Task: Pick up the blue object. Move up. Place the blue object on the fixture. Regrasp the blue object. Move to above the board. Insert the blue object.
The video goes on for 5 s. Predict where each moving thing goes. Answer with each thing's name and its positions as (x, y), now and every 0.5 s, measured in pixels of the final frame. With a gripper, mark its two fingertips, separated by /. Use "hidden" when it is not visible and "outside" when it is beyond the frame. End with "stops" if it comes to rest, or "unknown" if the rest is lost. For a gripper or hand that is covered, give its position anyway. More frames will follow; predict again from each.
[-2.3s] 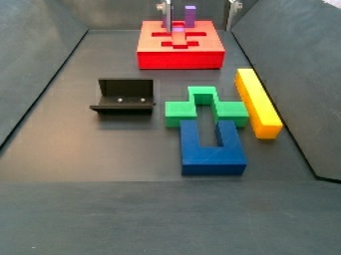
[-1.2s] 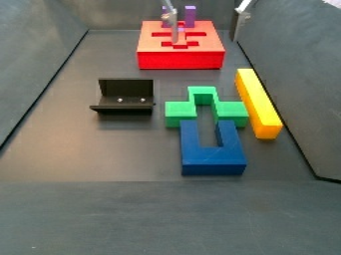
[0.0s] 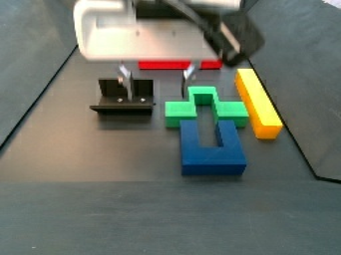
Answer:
blue U-shaped block: (212, 149) (212, 149) (212, 149) (212, 149) (212, 149) (203, 151) (202, 151) (203, 151) (204, 149) (209, 135) (211, 137)
gripper: (131, 95)/(180, 95) (138, 106)/(187, 108) (145, 117)/(189, 120) (151, 121)/(194, 123) (154, 128)/(197, 130) (163, 130)/(189, 131) (167, 130)/(186, 130) (168, 131)/(188, 132) (170, 131)/(189, 132) (171, 115)/(191, 116) (172, 117)/(193, 117)

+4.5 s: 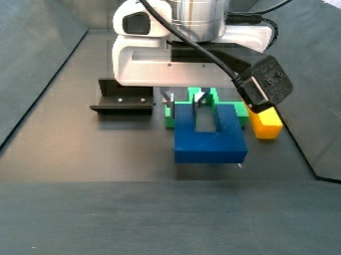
blue U-shaped block: (209, 135) (211, 137) (186, 113) (164, 62) (147, 47) (132, 42) (128, 49) (126, 59) (125, 72) (118, 87) (119, 85)
gripper: (171, 115)/(191, 116) (172, 117)/(193, 117) (151, 95)/(171, 96) (128, 49)/(149, 50) (120, 22)/(140, 24) (104, 19)/(124, 23) (98, 24)/(118, 26) (95, 42)/(114, 42) (97, 52)/(115, 52) (90, 59)/(108, 60) (93, 63)/(110, 64)

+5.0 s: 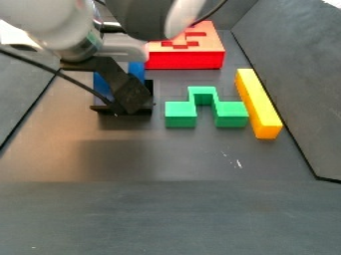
gripper: (93, 63)/(110, 64) (82, 62)/(121, 64) (68, 40)/(111, 39) (58, 30)/(103, 32) (67, 27)/(111, 32) (54, 22)/(98, 29) (52, 30)/(97, 36) (65, 37)/(105, 42) (74, 41)/(114, 46) (74, 41)/(114, 46) (77, 53)/(116, 57)

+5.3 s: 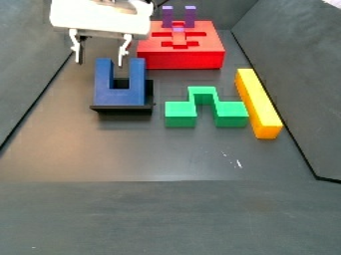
blue U-shaped block: (120, 84) (117, 83) (114, 82) (113, 82) (113, 83) hidden hidden hidden hidden hidden hidden
gripper: (79, 63)/(118, 66) (87, 70)/(112, 72) (89, 68)/(107, 70) (88, 68)/(106, 69) (88, 70)/(106, 71) (70, 17)/(92, 19) outside outside outside outside outside

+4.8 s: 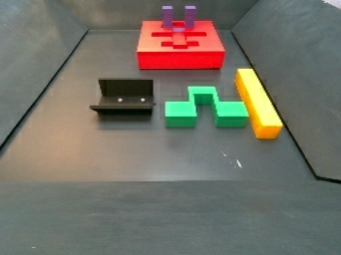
blue U-shaped block: hidden hidden hidden hidden (173, 11) (176, 16) (179, 21) (182, 25) (182, 25) (181, 31) (181, 38)
gripper: outside outside outside outside outside outside (155, 7)/(170, 8) (159, 12)/(173, 13) (158, 11)/(173, 12) (159, 17)/(173, 18) (158, 31)/(172, 31)

